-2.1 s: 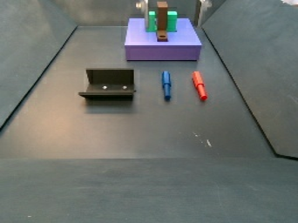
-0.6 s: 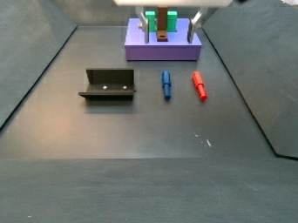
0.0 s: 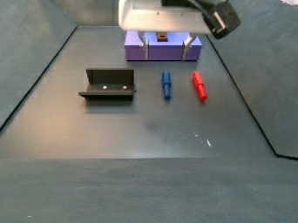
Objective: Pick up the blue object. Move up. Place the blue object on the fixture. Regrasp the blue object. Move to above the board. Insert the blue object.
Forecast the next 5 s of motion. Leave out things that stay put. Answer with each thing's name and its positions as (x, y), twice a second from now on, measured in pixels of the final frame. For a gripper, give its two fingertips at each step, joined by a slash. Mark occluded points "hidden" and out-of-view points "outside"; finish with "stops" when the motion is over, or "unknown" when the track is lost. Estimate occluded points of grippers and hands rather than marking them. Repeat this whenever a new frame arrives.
blue peg: (167, 85) (167, 85) (167, 85) (167, 85) (167, 85) (165, 85) (162, 86) (161, 84) (159, 83) (157, 78) (156, 66)
gripper: (146, 56)/(180, 58) (147, 60)/(179, 62) (144, 65)/(175, 67) (145, 72)/(175, 73) (145, 75)/(174, 76) (145, 75)/(174, 77) (154, 76)/(167, 77) (153, 74)/(166, 75) (152, 74)/(165, 75) (148, 70)/(162, 71) (148, 56)/(162, 58)

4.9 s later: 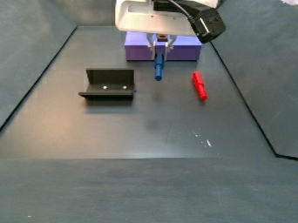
blue peg: (159, 66) (143, 65) (127, 63) (113, 60) (106, 61) (108, 69) (110, 72) stops
gripper: (150, 57)/(165, 58) (136, 54)/(150, 56) (119, 51)/(134, 53) (104, 45)/(120, 47) (98, 44)/(113, 47) (102, 52)/(117, 55) (102, 54)/(117, 57) (103, 56)/(118, 58) (104, 57)/(119, 59) (94, 49)/(127, 55) (89, 35)/(125, 43)

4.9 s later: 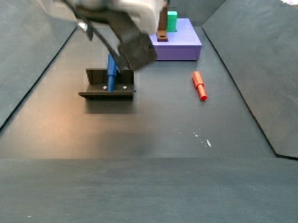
gripper: (90, 37)/(126, 44) (86, 30)/(122, 37) (82, 23)/(119, 28) (81, 25)/(118, 27) (81, 25)/(119, 25) (84, 32)/(121, 31) (83, 37)/(122, 36) (86, 42)/(123, 41) (90, 47)/(126, 46) (93, 52)/(128, 51) (93, 59)/(126, 58)

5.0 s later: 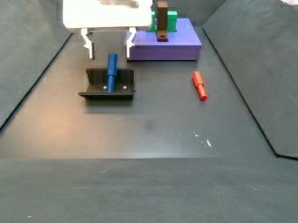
blue peg: (112, 72) (112, 72) (112, 72) (112, 72) (111, 71) (109, 64) (106, 47) hidden hidden hidden hidden
gripper: (93, 59)/(126, 58) (95, 66)/(128, 66) (95, 66)/(128, 67) (105, 66)/(120, 66) (103, 64)/(118, 65) (102, 63)/(117, 63) (97, 38)/(113, 39) outside outside outside outside

